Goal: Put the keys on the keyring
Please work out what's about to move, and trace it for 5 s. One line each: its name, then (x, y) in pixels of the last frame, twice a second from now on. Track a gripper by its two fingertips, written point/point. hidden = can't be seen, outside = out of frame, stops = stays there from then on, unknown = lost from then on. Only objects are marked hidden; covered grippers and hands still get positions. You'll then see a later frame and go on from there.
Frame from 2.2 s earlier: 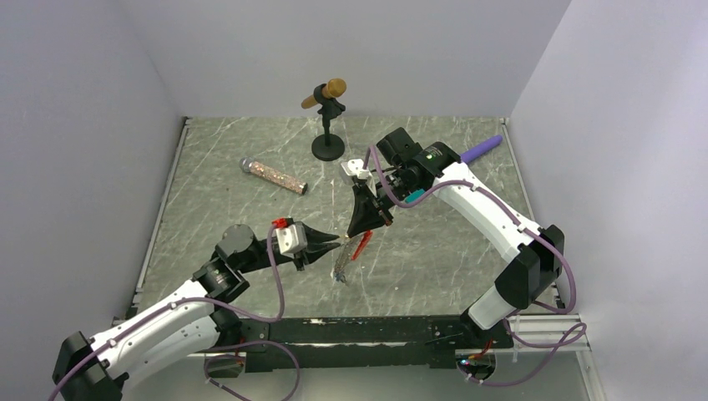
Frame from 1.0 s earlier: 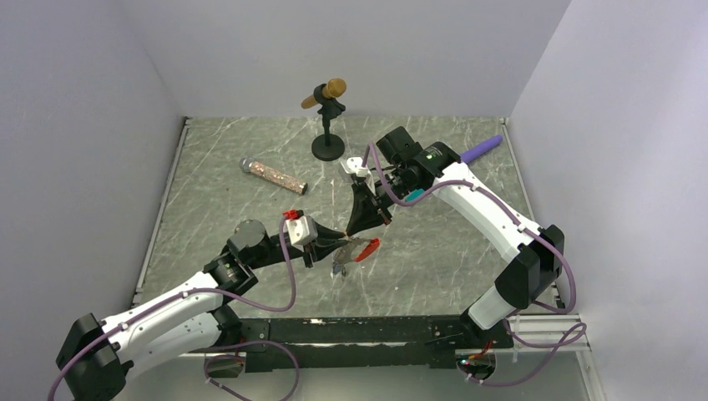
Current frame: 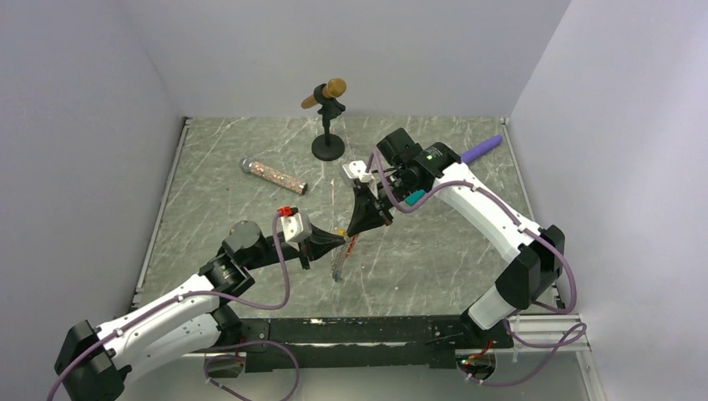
metal keyring with red handle: (346, 254) (342, 257) (353, 252) (369, 243) (364, 249) (358, 251) (365, 245) (367, 243) (366, 244) (364, 244) (358, 243)
key with yellow tag: (342, 233) (345, 232) (351, 227) (359, 222) (359, 228) (358, 231) (356, 229) (356, 229) (356, 230) (356, 227) (358, 224)
robot's right gripper: (348, 234)/(348, 234) (352, 240)/(352, 240) (353, 241)/(353, 241) (359, 232)/(359, 232) stops

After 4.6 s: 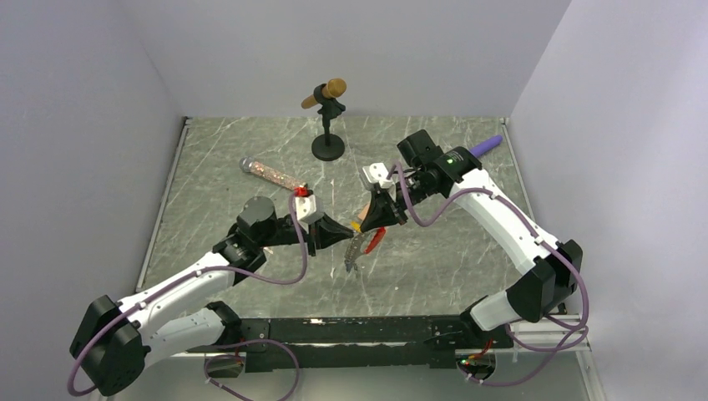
metal keyring with red handle: (364, 244) (356, 243) (350, 242) (358, 243) (362, 242) (367, 244) (364, 243) (356, 237) (344, 228) (367, 218) (426, 224)
robot's left gripper: (353, 233)/(353, 233) (355, 227)/(355, 227) (355, 219)/(355, 219) (354, 218)/(354, 218) (359, 220)/(359, 220) (361, 223)/(361, 223) (355, 220)/(355, 220) (352, 221)/(352, 221) (339, 204)/(339, 204) (357, 203)/(357, 203) (425, 198)/(425, 198)
robot's right gripper: (361, 230)/(361, 230) (363, 231)/(363, 231) (361, 228)/(361, 228) (362, 223)/(362, 223) (364, 221)/(364, 221) (364, 221)/(364, 221) (365, 226)/(364, 224) (379, 209)/(376, 190) (398, 224)/(398, 204) (409, 223)/(411, 203) (424, 212)/(431, 192)

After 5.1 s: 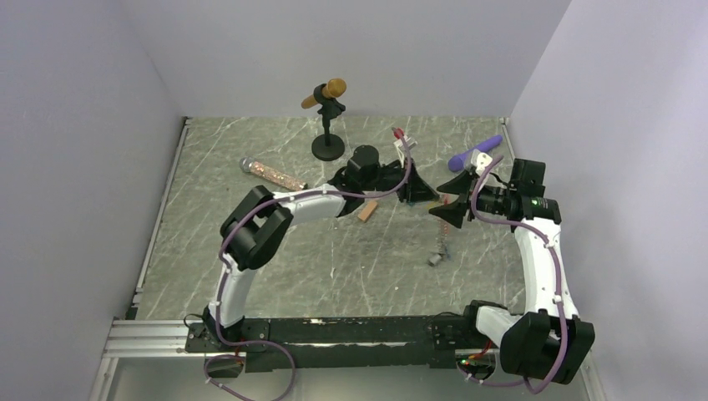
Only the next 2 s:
metal keyring with red handle: (446, 227) (417, 234) (388, 240) (382, 241) (382, 241)
robot's left gripper: (439, 198)/(439, 198) (431, 222)/(431, 222) (391, 212)/(399, 221) (272, 180)/(300, 194) (245, 195)/(278, 210)
robot's right gripper: (429, 209)/(437, 189) (433, 207)/(441, 187) (434, 207)/(443, 187) (443, 204)/(454, 186) (462, 176)/(491, 167)

